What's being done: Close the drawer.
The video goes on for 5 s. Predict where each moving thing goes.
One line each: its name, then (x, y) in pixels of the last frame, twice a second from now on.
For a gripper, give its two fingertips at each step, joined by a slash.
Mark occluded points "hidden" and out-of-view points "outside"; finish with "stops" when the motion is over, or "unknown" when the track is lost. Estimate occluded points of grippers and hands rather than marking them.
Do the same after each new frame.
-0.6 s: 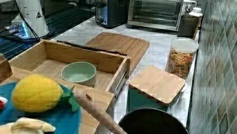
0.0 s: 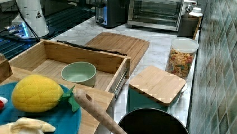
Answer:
wooden drawer with black handle: (70, 70) (70, 70) (70, 70) (70, 70) (70, 70) (70, 70) (70, 70) (64, 77) (54, 90) (44, 103) (41, 105)
robot gripper: (121, 6)/(122, 5) (118, 9)/(120, 8) (116, 11)/(118, 11) (111, 27)/(113, 27) (105, 43)/(107, 43) (99, 51)/(101, 51) (94, 51)/(96, 50) (87, 58)/(89, 57) (79, 69)/(82, 69) (72, 81)/(74, 80) (71, 83)/(73, 82)

